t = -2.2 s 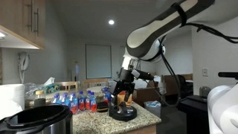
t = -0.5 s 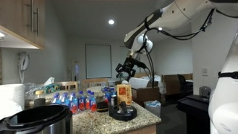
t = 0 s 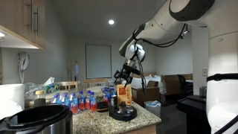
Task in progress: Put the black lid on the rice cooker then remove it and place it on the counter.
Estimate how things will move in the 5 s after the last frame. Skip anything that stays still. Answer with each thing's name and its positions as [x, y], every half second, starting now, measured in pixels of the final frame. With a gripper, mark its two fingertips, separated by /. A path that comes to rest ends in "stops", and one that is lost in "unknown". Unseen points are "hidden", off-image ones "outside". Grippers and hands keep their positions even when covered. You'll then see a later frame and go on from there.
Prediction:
black rice cooker lid: [123, 112] [123, 112] [123, 112] [123, 112] [123, 112] [121, 111] [120, 109] [119, 107] [112, 99] [105, 89] [99, 87]
gripper: [125, 87]/[115, 84] [127, 91]/[118, 87] [131, 100]/[121, 96] [126, 106]/[118, 100] [125, 107]/[118, 101] [120, 107]/[116, 105] [118, 105]/[117, 105] [115, 101]/[115, 101] [112, 90]/[112, 90] [103, 80]/[103, 80] [93, 79]/[93, 79]

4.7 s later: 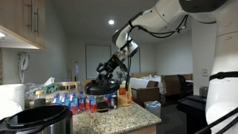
black rice cooker lid: [102, 86] [97, 88] [89, 98] [84, 91] [77, 87] [59, 96] [45, 103] [36, 107] [33, 111] [33, 111] [36, 109]
gripper: [97, 79]/[97, 79] [93, 80]/[93, 80] [82, 90]/[82, 90] [78, 77]/[78, 77] [72, 80]/[72, 80] [54, 92]/[54, 92] [40, 91]/[40, 91] [32, 94]/[32, 94] [31, 99]/[31, 99] [31, 99]/[31, 99] [36, 96]/[36, 96]

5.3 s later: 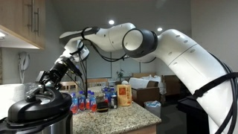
black rice cooker lid: [40, 106] [35, 111] stops
gripper: [41, 95]/[41, 95] [36, 99]/[36, 99] [36, 99]/[36, 99] [40, 100]/[35, 98] [45, 98]/[30, 92] [51, 94]/[35, 86] [67, 82]/[53, 79] [85, 76]/[73, 77] [102, 79]/[90, 82] [110, 77]/[97, 80] [109, 76]/[97, 79]

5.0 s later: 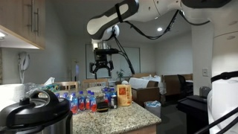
gripper: [109, 76]/[97, 79] [101, 67]/[89, 67] [83, 68]/[70, 66] [61, 79]/[45, 76] [52, 84]/[34, 78] [51, 90]/[33, 84] [49, 94]/[31, 88] [46, 98]/[29, 92] [39, 101]/[32, 98] [35, 100]/[34, 100] [27, 99]/[26, 99]

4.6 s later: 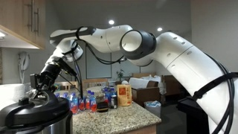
black rice cooker lid: [34, 111] [34, 106] [34, 102] [37, 95] [47, 87] [58, 84] [73, 85] [93, 88] [98, 91] [102, 95] [107, 99]
gripper: [34, 100]/[34, 100] [25, 98]/[25, 98] [25, 93]/[24, 93] [32, 85]/[31, 85] [42, 77]/[42, 77] [53, 76]/[52, 76] [68, 77]/[67, 77] [88, 81]/[88, 80] [92, 84]/[92, 84] [93, 89]/[93, 88] [102, 92]/[102, 92]

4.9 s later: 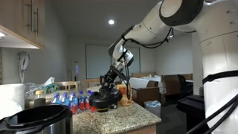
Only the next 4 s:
black rice cooker lid: [106, 98] [112, 100] [119, 103] [125, 105] [129, 110] [128, 111] stops
gripper: [100, 91]/[100, 91] [109, 95]/[108, 95] [116, 97]/[116, 97] [121, 99]/[121, 99] [124, 103]/[124, 103] [124, 105]/[123, 105] [126, 106]/[122, 102] [130, 100]/[122, 94] [130, 92]/[121, 89]

